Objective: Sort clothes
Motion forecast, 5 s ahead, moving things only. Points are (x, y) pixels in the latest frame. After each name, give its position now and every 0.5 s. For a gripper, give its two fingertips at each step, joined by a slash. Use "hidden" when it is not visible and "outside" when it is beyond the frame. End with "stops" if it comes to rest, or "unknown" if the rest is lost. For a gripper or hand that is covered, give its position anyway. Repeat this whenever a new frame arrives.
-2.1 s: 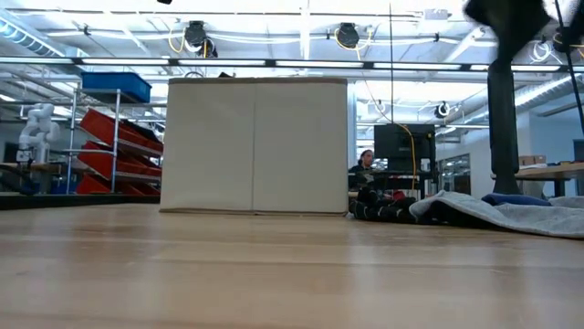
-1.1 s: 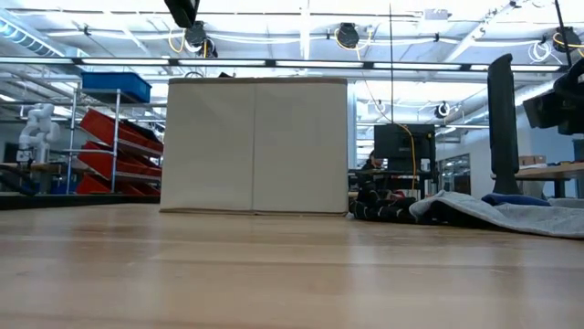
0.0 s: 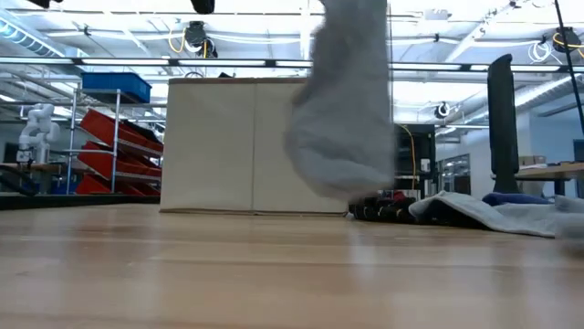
gray sock: (347, 96) (359, 88) (371, 83) (376, 61) (345, 17) (296, 24) (297, 65) hidden hidden hidden hidden
robot's left gripper: outside outside outside outside outside outside (295, 18)/(295, 18) (300, 97)/(300, 97) (309, 128)/(310, 128) (304, 99)/(309, 98) (283, 57)/(287, 51)

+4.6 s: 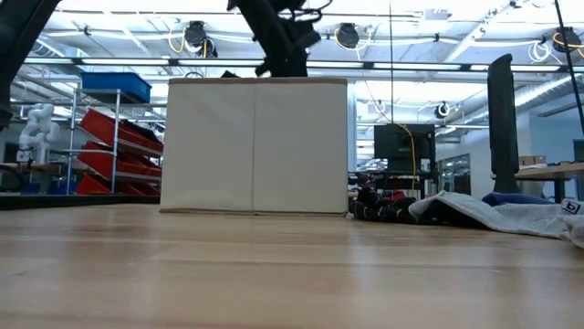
gray sock with logo: (515, 217) (515, 217) (515, 217) (515, 217) (514, 216) (512, 215) (502, 196) (453, 117) (396, 36) (393, 30) (396, 24)
robot's left gripper: (302, 90)/(307, 88) (269, 47)/(273, 41) outside outside outside outside outside outside outside outside outside
robot's right gripper: outside outside outside outside/(547, 139) (551, 208)/(520, 195) (569, 254)/(536, 241) (542, 241)/(540, 240) (431, 52)/(431, 53) outside outside outside

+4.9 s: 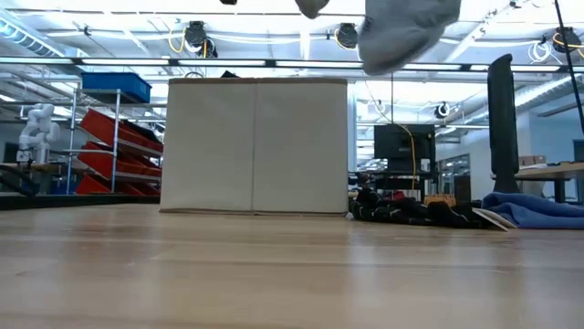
gray sock with logo: (398, 24) (391, 24) (383, 25) (356, 21) (319, 16) (302, 28) (291, 47) (288, 71) hidden hidden hidden
robot's left gripper: outside outside outside outside outside outside outside (300, 58)/(300, 58) (310, 124)/(310, 124) (291, 113)/(295, 113) (275, 63)/(286, 57)

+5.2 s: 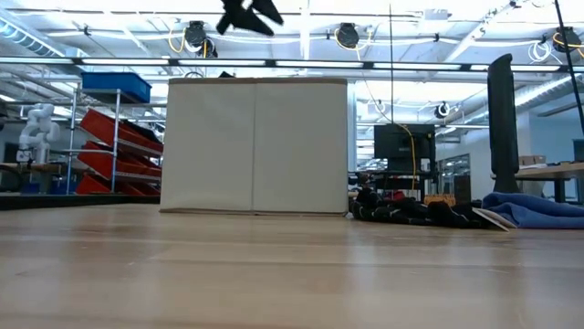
black striped sock: (391, 207) (391, 207) (391, 207) (391, 207) (391, 207) (391, 206) (392, 206) (381, 171) (354, 85) (334, 15) (344, 10)
robot's left gripper: (273, 29)/(282, 20) (262, 4)/outside outside outside outside outside outside outside outside outside outside
robot's right gripper: outside outside/(488, 6) (569, 166)/(538, 159) (474, 178)/(463, 171) (412, 172)/(409, 167) (404, 194)/(406, 188) (416, 223)/(420, 219) (401, 184)/(401, 184) (371, 61)/(371, 61) outside outside

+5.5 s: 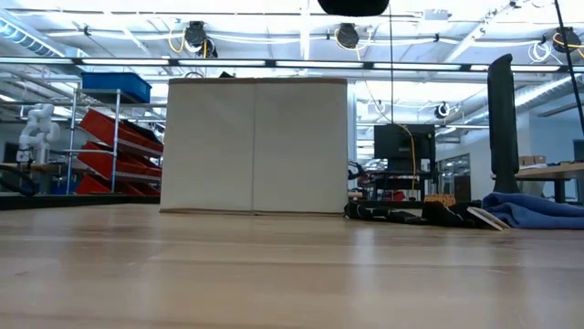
black striped sock: (353, 5) (349, 3) hidden hidden (336, 3) (292, 7) (284, 25) hidden hidden hidden hidden
robot's left gripper: outside outside outside outside outside outside (283, 23)/(283, 23) (286, 100)/(286, 100) (282, 130)/(283, 130) (278, 121)/(281, 121) (265, 68)/(273, 61)

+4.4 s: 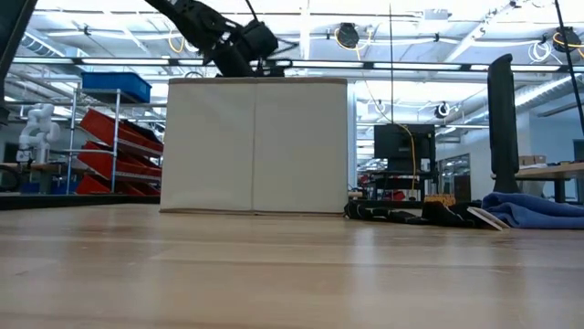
black striped sock with tag: (425, 215) (425, 215) (425, 215) (425, 215) (419, 214) (412, 213) (406, 196) (410, 108) (414, 46) (414, 39) (408, 38)
blue sock with tag: (531, 211) (531, 211) (531, 211) (531, 211) (526, 211) (519, 212) (499, 212) (462, 213) (445, 214) stops
robot's left gripper: (277, 130)/(278, 130) (267, 80)/(275, 75) (257, 33)/(262, 22) outside outside outside outside outside outside outside (348, 14)/outside
robot's right gripper: outside outside (499, 38)/(489, 51) (472, 98)/(458, 108) (449, 169)/(438, 168) (441, 234)/(431, 228) (432, 219)/(432, 219) (410, 95)/(410, 95) (408, 25)/(408, 25) (409, 24)/(409, 24) (402, 23)/(402, 23)

